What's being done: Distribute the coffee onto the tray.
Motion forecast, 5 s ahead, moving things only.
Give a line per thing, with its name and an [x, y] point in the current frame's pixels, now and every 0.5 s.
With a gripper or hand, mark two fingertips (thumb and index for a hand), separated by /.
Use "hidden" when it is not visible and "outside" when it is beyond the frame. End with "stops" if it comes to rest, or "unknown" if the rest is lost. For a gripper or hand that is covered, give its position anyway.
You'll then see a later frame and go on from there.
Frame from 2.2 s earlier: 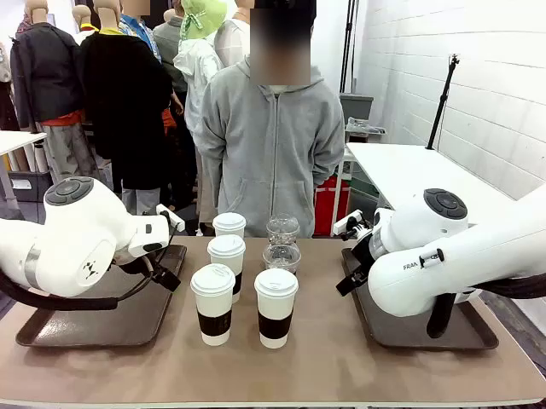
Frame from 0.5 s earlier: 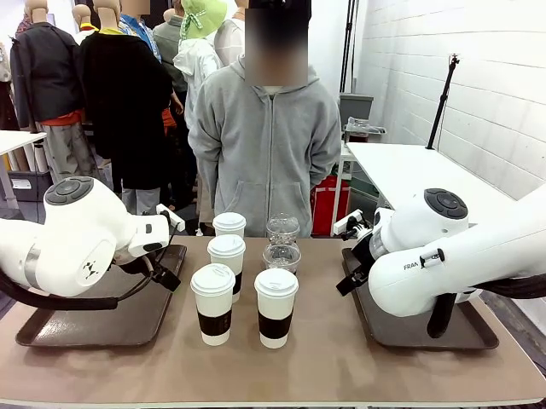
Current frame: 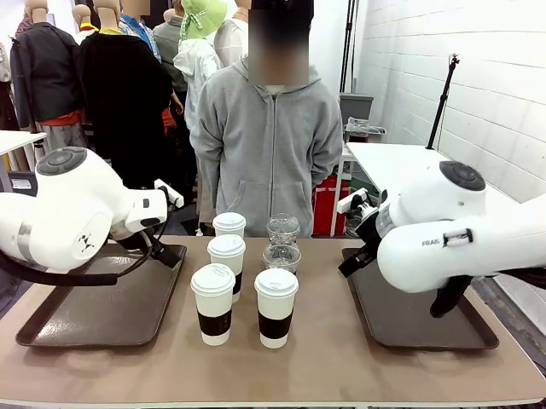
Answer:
white lidded paper cup with black sleeve: [214, 304] [214, 304] [214, 304] [214, 304] [214, 304] [214, 304] [214, 304] [214, 304] [214, 304] [212, 296] [214, 254]
hand on the left: outside outside outside outside outside [192, 231]/[183, 236] [208, 218]/[196, 224] [234, 255]/[206, 273] [231, 265]/[205, 290] [227, 256]/[203, 281] [226, 213]/[205, 228]
robot's left gripper: [175, 267]/[150, 249] [173, 245]/[147, 227] [164, 238]/[139, 220] [162, 225]/[143, 207] [158, 220]/[143, 201] stops
robot's right gripper: [367, 257]/[342, 273] [374, 235]/[349, 252] [377, 229]/[355, 244] [379, 219]/[362, 234] stops

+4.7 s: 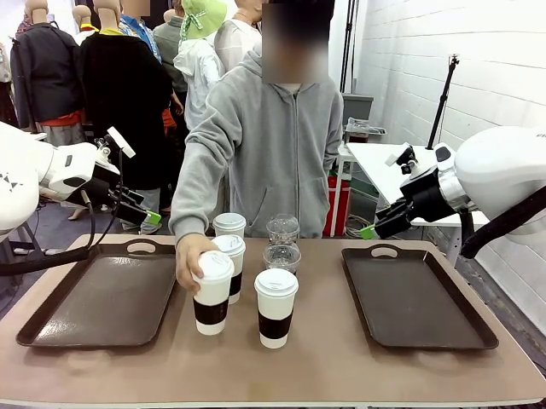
white lidded paper cup with black sleeve: [212, 292] [214, 234] [210, 197] [191, 175] [128, 202] [90, 242] [71, 268] [60, 282] stops
hand on the left: [225, 252]/[202, 277] [225, 193]/[204, 205] [218, 163]/[198, 172] [198, 143]/[175, 153] [142, 182]/[113, 166] [108, 224]/[64, 213] [91, 248]/[40, 241] [83, 264]/[26, 255] [70, 243]/[28, 240] [199, 228]/[185, 234] outside
robot's right gripper: [378, 218]/[363, 233] [378, 218]/[363, 233] [377, 196]/[366, 212] [358, 194]/[351, 209] [357, 198]/[351, 214] [353, 198]/[347, 214] [335, 208]/[331, 223] [332, 224]/[331, 239] [331, 226]/[330, 240] [328, 227]/[327, 241] [315, 229]/[314, 243]

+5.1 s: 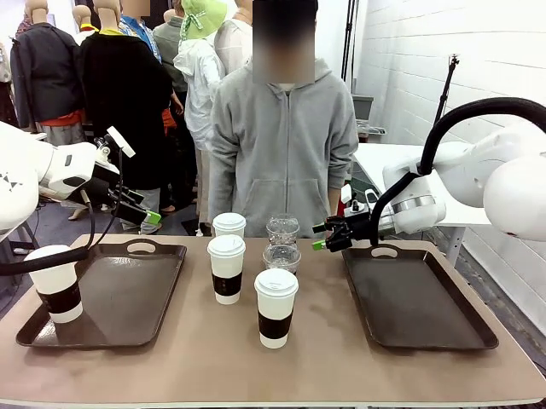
white lidded paper cup with black sleeve: [229, 243] [229, 243] [229, 243] [229, 243] [229, 243] [229, 243] [231, 240] [236, 232] [241, 224] [230, 215] [189, 208]
clear plastic iced coffee cup: [282, 244] [282, 244] [282, 244] [282, 244] [282, 244] [282, 244] [283, 243] [284, 243] [285, 242] [298, 231] [331, 225]
hand on the left: outside outside outside outside outside [228, 224]/[207, 239] [234, 224]/[205, 242] [242, 221]/[217, 235] [250, 217]/[230, 228] [241, 213]/[222, 220] [204, 212]/[178, 216]
robot's right gripper: [313, 230]/[313, 245] [305, 237]/[305, 252] [298, 236]/[299, 251] [294, 235]/[296, 250] [291, 236]/[292, 250] [286, 240]/[288, 253] [281, 243]/[283, 255] [280, 244]/[282, 254] [281, 244]/[283, 253] [294, 228]/[295, 237] [328, 222]/[330, 231]

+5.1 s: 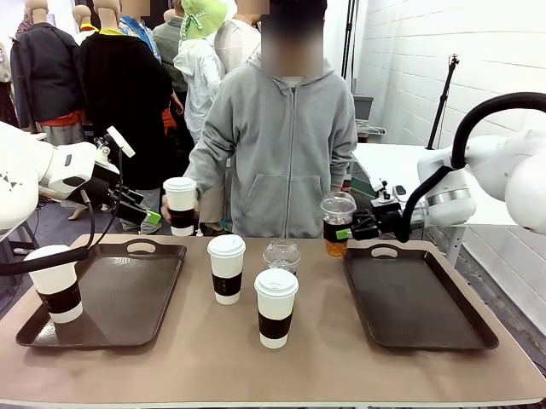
white lidded paper cup with black sleeve: [181, 206] [127, 215] [94, 239] [84, 249] [79, 255] [76, 260] stops
clear plastic iced coffee cup: [337, 224] [363, 239] [378, 248] stops
hand on the left: [197, 211]/[169, 215] [144, 219]/[115, 214] [111, 244]/[82, 232] [142, 240]/[119, 232] [189, 228]/[174, 228] [229, 223]/[220, 230] [237, 241]/[228, 248] [238, 241]/[230, 248] [237, 241]/[229, 248] [237, 234]/[228, 242] [234, 231]/[218, 244]
robot's right gripper: [334, 225]/[336, 234] [363, 241]/[366, 253] [377, 248]/[379, 260] [379, 247]/[380, 258] [379, 247]/[379, 257] [380, 246]/[381, 257] [389, 254]/[389, 264] [401, 258]/[401, 267] stops

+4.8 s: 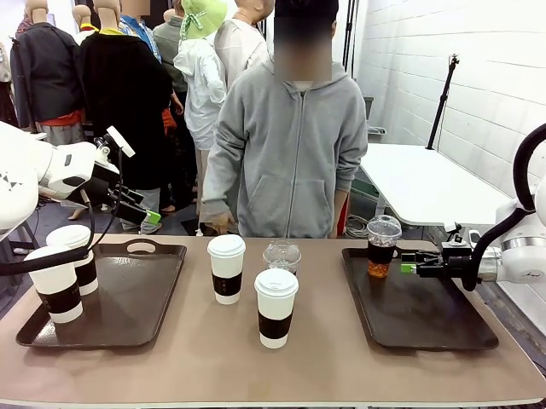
white lidded paper cup with black sleeve: [227, 269] [227, 269] [227, 269] [231, 256] [242, 230] [191, 204] [123, 223] [102, 235] [99, 239] stops
hand on the left: [235, 222]/[224, 233] [233, 243]/[210, 261] [238, 262]/[208, 279] [247, 256]/[219, 266] [254, 228]/[234, 241] [203, 204]/[177, 214] [138, 224]/[112, 221] [121, 237]/[97, 227] [174, 233]/[159, 227] [249, 222]/[244, 222] [257, 231]/[250, 234]
robot's right gripper: [402, 259]/[401, 268] [406, 261]/[405, 271] [412, 270]/[413, 282] [410, 274]/[413, 288] [392, 272]/[399, 289] [370, 271]/[378, 289] [366, 271]/[374, 290] [367, 271]/[375, 290] [362, 269]/[370, 287] [349, 262]/[354, 280] [339, 260]/[341, 278]

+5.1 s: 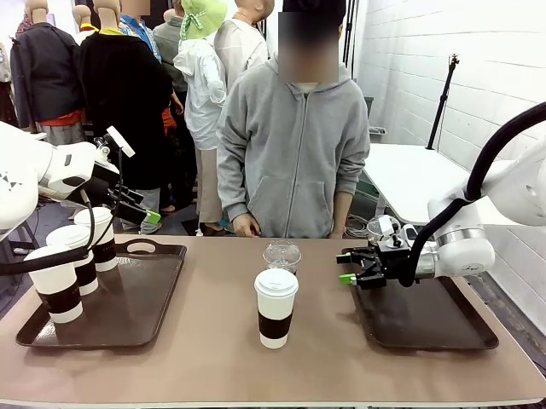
white lidded paper cup with black sleeve: [276, 308] [276, 308] [276, 308] [276, 308] [276, 308] [276, 308] [269, 277] [241, 205] [239, 187] [239, 189] [214, 193]
hand on the left: [258, 233]/[252, 237] [245, 235]/[238, 241] [232, 238]/[224, 245] [227, 237]/[218, 243] [225, 235]/[216, 242] [226, 235]/[218, 242] [224, 234]/[214, 239] [224, 203]/[218, 213] [236, 178]/[216, 200] [247, 186]/[231, 199] [227, 193]/[206, 201]
hand on the right: [328, 238]/[332, 247] [327, 208]/[333, 217] [325, 177]/[335, 187] [294, 218]/[309, 239] [270, 257]/[285, 288] [264, 267]/[272, 303] [258, 234]/[266, 263] [236, 170]/[228, 185] [247, 159]/[236, 171] [266, 157]/[265, 166] [292, 182]/[293, 198]
robot's right gripper: [337, 261]/[340, 278] [327, 263]/[331, 281] [312, 262]/[317, 281] [304, 262]/[308, 280] [324, 268]/[328, 285] [340, 270]/[343, 287] stops

